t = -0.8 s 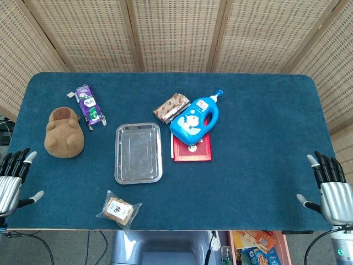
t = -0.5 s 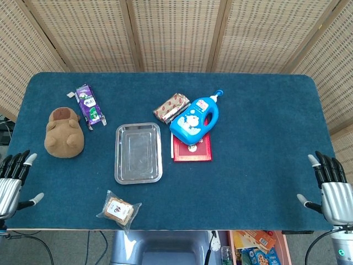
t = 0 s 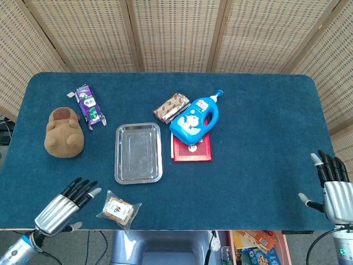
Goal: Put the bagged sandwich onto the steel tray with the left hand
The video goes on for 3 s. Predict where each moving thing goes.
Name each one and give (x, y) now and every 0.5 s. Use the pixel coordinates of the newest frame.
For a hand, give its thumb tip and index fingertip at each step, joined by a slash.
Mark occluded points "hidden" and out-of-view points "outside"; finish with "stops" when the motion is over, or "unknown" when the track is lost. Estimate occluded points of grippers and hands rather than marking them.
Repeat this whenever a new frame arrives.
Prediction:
bagged sandwich: (119, 210) (117, 213) (116, 203) (122, 174) (131, 160) (135, 160) (135, 160)
left robot hand: (81, 224)/(100, 189) (97, 223)/(115, 197) (108, 213)/(120, 190) (113, 185)/(124, 161) (121, 171)/(136, 140) (91, 175)/(97, 137) (47, 182)/(38, 141)

